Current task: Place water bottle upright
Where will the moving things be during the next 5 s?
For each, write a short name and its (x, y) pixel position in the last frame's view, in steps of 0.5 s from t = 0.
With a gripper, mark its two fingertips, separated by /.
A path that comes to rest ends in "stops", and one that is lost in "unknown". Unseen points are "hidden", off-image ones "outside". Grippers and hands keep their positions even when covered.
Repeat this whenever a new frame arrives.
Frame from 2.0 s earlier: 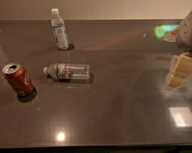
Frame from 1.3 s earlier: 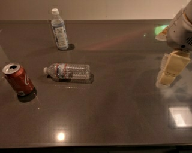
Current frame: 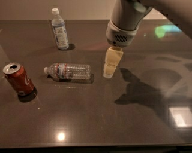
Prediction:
clear ribbed water bottle with red-edged label: (69, 71) (69, 71) (69, 71) (69, 71) (69, 71) (69, 71) (69, 71) (69, 71) (69, 71) (75, 62) (83, 52)
robot gripper with yellow fingers: (107, 76)/(110, 37) (96, 76)/(100, 38) (84, 76)/(89, 40) (73, 81)/(79, 46) (63, 86)/(69, 51) (62, 87)/(67, 53) (61, 87)/(66, 55) (62, 84)/(65, 60) (63, 78)/(65, 66) (69, 68)/(71, 56) (77, 56)/(78, 45)

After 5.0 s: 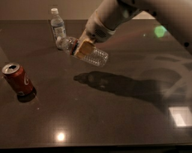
clear ribbed water bottle with red-edged label: (83, 52) (92, 44) (101, 38) (107, 38) (110, 40) (112, 43) (112, 47) (112, 49) (112, 50) (111, 51) (111, 52)
robot gripper with yellow fingers: (77, 56)/(78, 45) (84, 48)/(86, 37) (92, 41)/(95, 30) (100, 40)/(102, 30) (104, 42)/(107, 32) (106, 45)/(110, 36) (107, 49)/(110, 40) (107, 51)/(111, 42) (107, 52)/(110, 43) (106, 53)/(109, 43) (105, 54)/(109, 44)

